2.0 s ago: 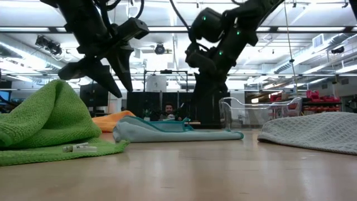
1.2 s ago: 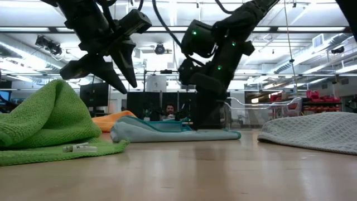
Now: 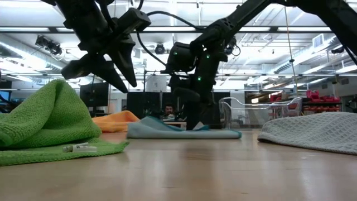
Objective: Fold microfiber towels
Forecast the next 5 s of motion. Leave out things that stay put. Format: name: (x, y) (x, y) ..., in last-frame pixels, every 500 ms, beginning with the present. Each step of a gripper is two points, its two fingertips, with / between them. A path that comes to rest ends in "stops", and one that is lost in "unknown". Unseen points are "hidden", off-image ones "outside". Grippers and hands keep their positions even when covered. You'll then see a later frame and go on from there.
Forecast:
light blue towel: (178, 130) (179, 130) (179, 130) (179, 130) (179, 130) (179, 130) (179, 130) (180, 130) (189, 130) (200, 130) (212, 117)
robot's left gripper: (126, 92)/(134, 87) (117, 101)/(126, 98) (122, 110)/(130, 108) (129, 104)/(130, 104) (127, 112)/(134, 104) (127, 126)/(140, 113) (127, 136)/(142, 125) (139, 138)/(153, 128) (151, 139)/(164, 130) (166, 136)/(171, 133) (201, 98)/(202, 97)
robot's right gripper: (190, 131)/(190, 131) (187, 105)/(187, 106) (215, 36)/(215, 37) outside outside outside outside outside outside stops

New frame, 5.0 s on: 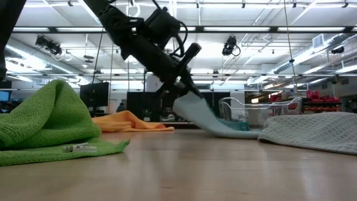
light blue towel: (212, 117) (237, 105) (240, 92) (244, 78) (248, 68) (246, 64) (233, 61) (226, 53) (225, 50) stops
robot's left gripper: (201, 98)/(202, 97) (234, 67)/(234, 66) (246, 47)/(247, 46) (241, 48)/(241, 47) (242, 37)/(242, 37) (239, 33)/(239, 32) (226, 34)/(226, 33) (220, 23)/(220, 22) (219, 21)/(219, 21) stops
robot's right gripper: outside outside outside outside (286, 40)/(286, 40) (276, 66)/(276, 66) (274, 75)/(274, 75) (271, 85)/(271, 85) (262, 85)/(262, 85) (257, 75)/(258, 75) (304, 64)/(304, 64)

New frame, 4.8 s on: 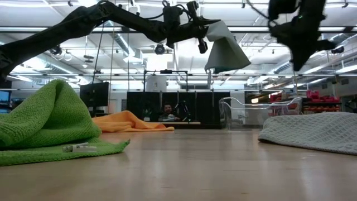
light blue towel: (226, 50) (226, 49) (227, 49) (228, 48) (227, 50) (219, 61) (218, 79) (225, 96) (224, 102) (212, 112) (199, 118)
clear plastic bin: (261, 114) (261, 114) (260, 114) (259, 114) (255, 114) (234, 114) (219, 114) (215, 114) (212, 114) (205, 114) (199, 114)
robot's left gripper: (221, 20)/(220, 19) (221, 19)/(221, 19) (223, 17)/(223, 17) (223, 17)/(223, 16) (220, 19)/(220, 19) (213, 27)/(213, 26) (214, 46)/(214, 45) (230, 59)/(230, 58) (228, 75)/(228, 74) (208, 105)/(208, 105) (197, 103)/(198, 103)
robot's right gripper: (298, 70)/(298, 70) (316, 79)/(316, 79) (319, 97)/(319, 97) (312, 99)/(312, 99) (300, 102)/(300, 102) (275, 101)/(275, 101) (253, 95)/(253, 95) (242, 63)/(242, 63) (241, 60)/(241, 60) (238, 56)/(238, 56) (241, 59)/(241, 59)

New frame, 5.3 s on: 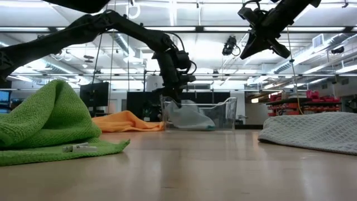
robot's left gripper: (180, 107)/(180, 107) (177, 107)/(179, 107) (177, 98)/(181, 98) (170, 72)/(172, 70) (153, 61)/(154, 60) (145, 63)/(146, 62) (146, 63)/(147, 63) (147, 63)/(147, 63) (149, 63)/(150, 62) stops
robot's right gripper: (241, 59)/(241, 59) (241, 59)/(241, 59) (242, 65)/(242, 65) (226, 69)/(226, 69) (211, 72)/(211, 72) (199, 96)/(199, 96) (198, 113)/(198, 113) (195, 114)/(195, 114) (200, 107)/(200, 107) (197, 112)/(197, 112) (210, 122)/(210, 122)

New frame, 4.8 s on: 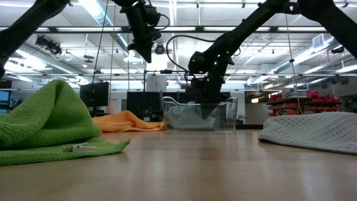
light blue towel: (192, 117) (198, 117) (201, 117) (202, 117) (202, 118) (201, 118) (202, 118) (202, 118) (202, 118) stops
clear plastic bin: (200, 114) (206, 114) (212, 113) (212, 113) (212, 113) (212, 113) (212, 113) (212, 113) (212, 113) (214, 113) (215, 113)
robot's right gripper: (204, 118)/(204, 118) (217, 123)/(217, 123) (228, 122)/(228, 122) (195, 95)/(195, 95) (195, 110)/(195, 110) (191, 114)/(191, 114) (195, 112)/(195, 112) (201, 95)/(201, 95) (219, 111)/(219, 111) (228, 119)/(228, 119) (244, 127)/(244, 127)

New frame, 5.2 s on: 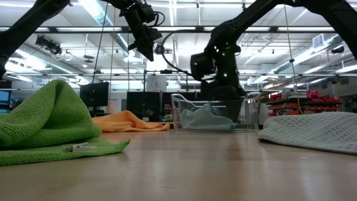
robot's left gripper: (153, 61)/(153, 61) (152, 61)/(152, 61) (152, 61)/(152, 61) (152, 61)/(152, 61) (151, 66)/(151, 65) (163, 86)/(164, 85) (175, 91)/(176, 90) (177, 101)/(181, 98) (180, 103)/(182, 101) (182, 103)/(183, 103) (183, 103)/(183, 103)
robot's right gripper: (235, 122)/(235, 122) (226, 126)/(226, 126) (242, 126)/(242, 126) (218, 124)/(218, 124) (235, 127)/(235, 127) (238, 125)/(238, 125) (237, 125)/(237, 125) (236, 126)/(236, 126) (234, 126)/(234, 126) (244, 127)/(244, 127) (244, 122)/(244, 122)

